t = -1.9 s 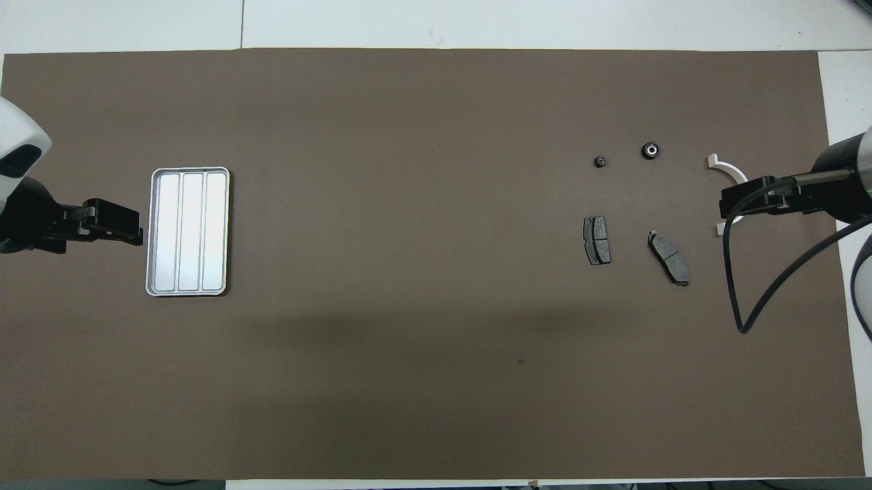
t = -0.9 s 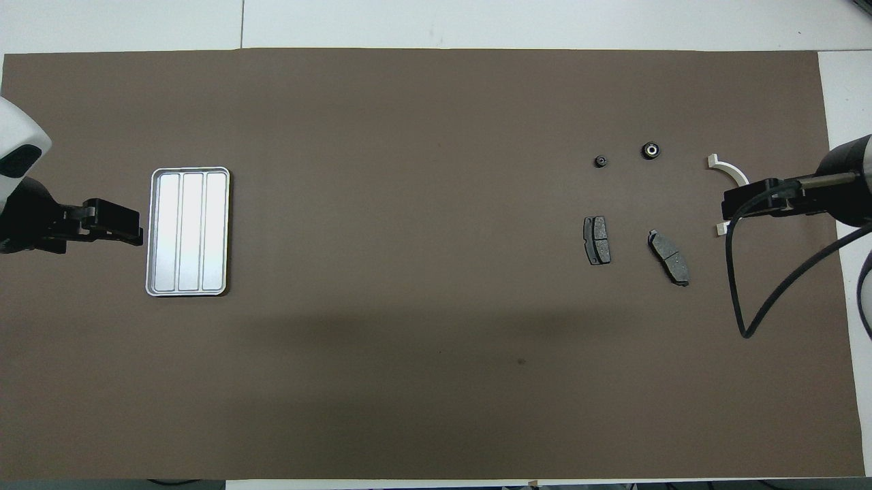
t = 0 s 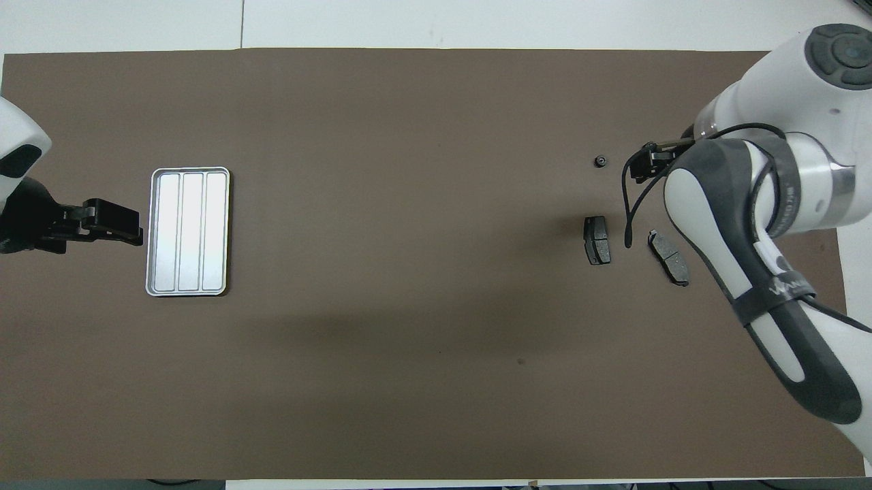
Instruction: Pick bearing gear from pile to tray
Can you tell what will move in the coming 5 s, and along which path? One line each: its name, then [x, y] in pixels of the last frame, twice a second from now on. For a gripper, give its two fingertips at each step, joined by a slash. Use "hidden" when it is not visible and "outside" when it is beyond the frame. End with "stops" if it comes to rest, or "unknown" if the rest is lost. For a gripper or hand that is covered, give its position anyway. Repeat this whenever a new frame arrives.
robot's right gripper: [697, 173]/[641, 177] [654, 159]/[604, 160] [626, 158]/[579, 156] [624, 149]/[578, 146] [630, 160]/[584, 155] [633, 168]/[588, 163] [616, 164]/[586, 160] [604, 161]/[593, 160] [606, 162]/[594, 160] [623, 166]/[608, 166] [479, 206]/[464, 200]

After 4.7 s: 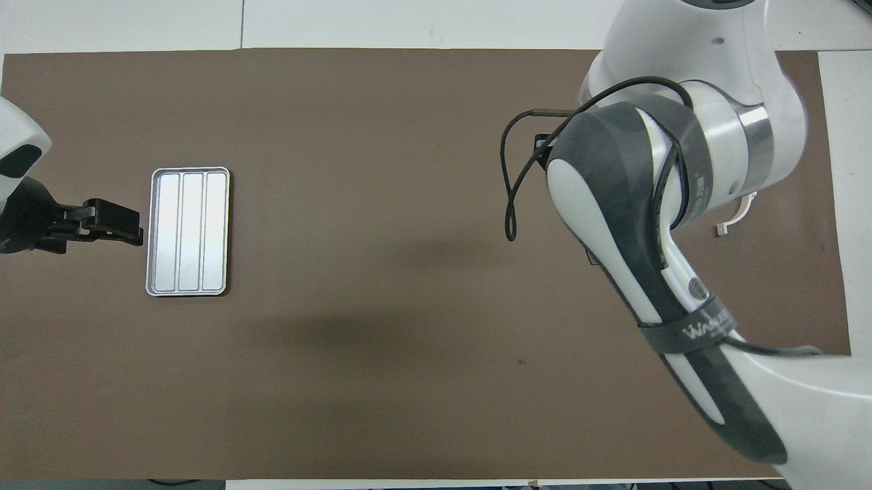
robot's right gripper: [581, 180]/[565, 178] [416, 229]/[402, 221] [383, 244]/[372, 238] [384, 239]/[374, 234] [384, 239]/[373, 233] [443, 222]/[402, 201] [617, 144]/[561, 137] [682, 143]/[631, 140] [671, 144]/[625, 142] [667, 142]/[622, 140] [665, 147]/[627, 146]

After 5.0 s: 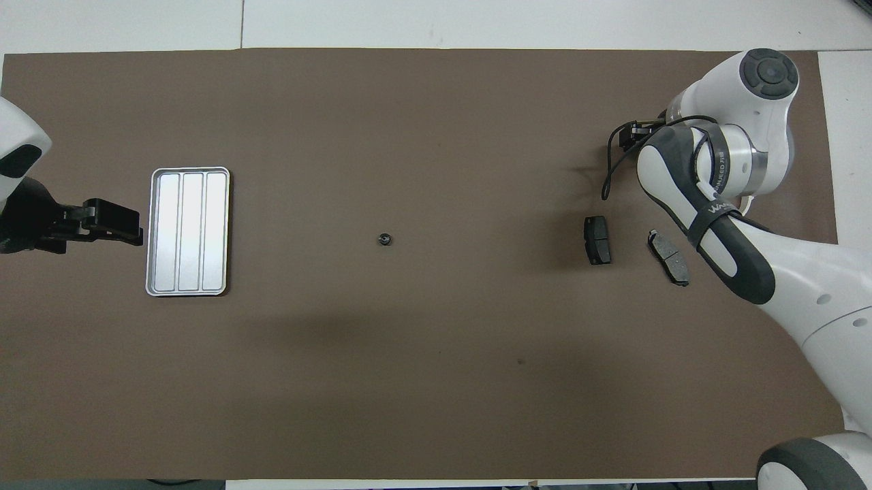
robot's left gripper: [134, 236]/[61, 244] [134, 236]/[61, 244] [163, 229]/[90, 238] [355, 220]/[294, 235] [419, 225]/[372, 241] [411, 227]/[372, 241] [407, 230]/[371, 245] [404, 232]/[373, 245] [401, 237]/[374, 248] [389, 233]/[379, 237] [290, 225]/[278, 228]
robot's right gripper: [665, 147]/[627, 146] [657, 147]/[637, 147] [657, 151]/[640, 151] [628, 162]/[608, 162] [590, 175]/[570, 173] [590, 174]/[570, 172] [590, 174]/[570, 171] [591, 174]/[571, 171] [591, 173]/[571, 171] [591, 173]/[571, 171] [555, 184]/[535, 179]

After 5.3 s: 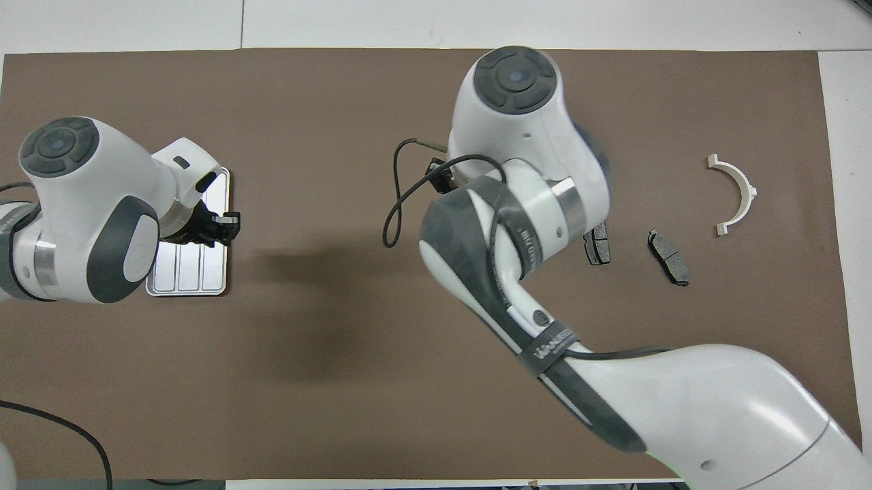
robot's left gripper: [227, 237]/[214, 238] [180, 256]/[169, 257] [183, 261]/[172, 262] [192, 265]/[178, 266] [202, 243]/[152, 246] [281, 217]/[228, 226] [370, 224]/[322, 238] [414, 217]/[370, 233] [414, 220]/[374, 235] [407, 225]/[382, 235] [386, 224]/[370, 230]
robot's right gripper: [483, 206]/[464, 198] [402, 243]/[387, 234] [404, 238]/[389, 230] [413, 235]/[389, 222] [447, 208]/[407, 181] [465, 195]/[423, 170] [527, 167]/[479, 152] [606, 155]/[553, 155] [694, 171]/[635, 178] [783, 196]/[709, 202] [819, 226]/[739, 234]

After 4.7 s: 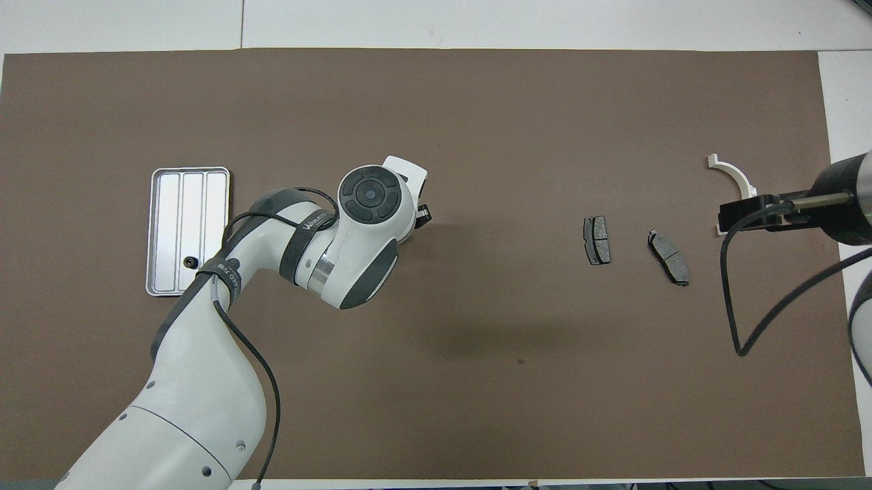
robot's left gripper: [402, 227]/[386, 233] [348, 208]/[331, 214] [203, 183]/[185, 186] [190, 200]/[172, 203] [194, 208]/[177, 211] [202, 207]/[170, 214] [161, 200]/[105, 211] [141, 223]/[77, 233] [122, 217]/[53, 227] [123, 203]/[51, 211] [112, 210]/[37, 218]
robot's right gripper: [803, 218]/[725, 222] [819, 219]/[740, 229] [821, 218]/[742, 226] [819, 218]/[741, 227] [807, 215]/[731, 224] [812, 214]/[736, 223] stops

